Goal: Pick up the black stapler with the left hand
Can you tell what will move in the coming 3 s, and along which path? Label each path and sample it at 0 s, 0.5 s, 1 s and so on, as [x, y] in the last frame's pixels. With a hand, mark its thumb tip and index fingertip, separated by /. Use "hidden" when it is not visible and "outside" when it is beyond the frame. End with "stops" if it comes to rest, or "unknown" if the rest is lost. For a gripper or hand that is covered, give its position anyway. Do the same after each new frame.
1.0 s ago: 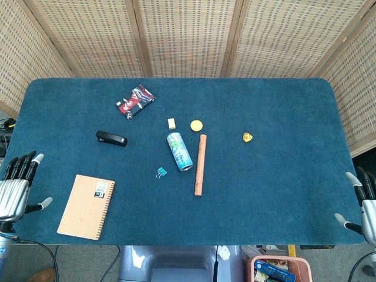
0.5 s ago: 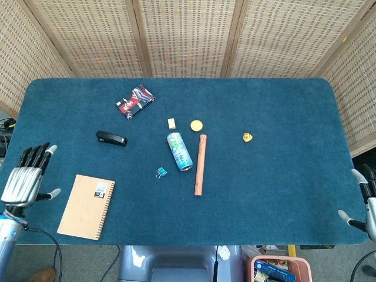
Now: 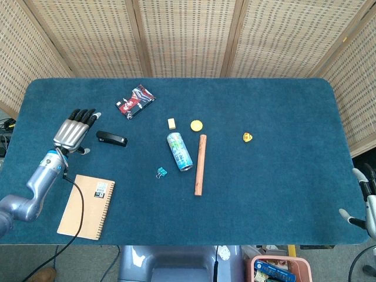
black stapler: [112, 139] [112, 139] [112, 139] [109, 135] [92, 159] [78, 182] [86, 198]
left robot hand: [89, 150]/[100, 114] [115, 150]/[123, 130] [119, 146]/[123, 134] [115, 142]/[123, 130] [98, 167]/[107, 155] [84, 187]/[94, 175] [93, 196]/[102, 184]

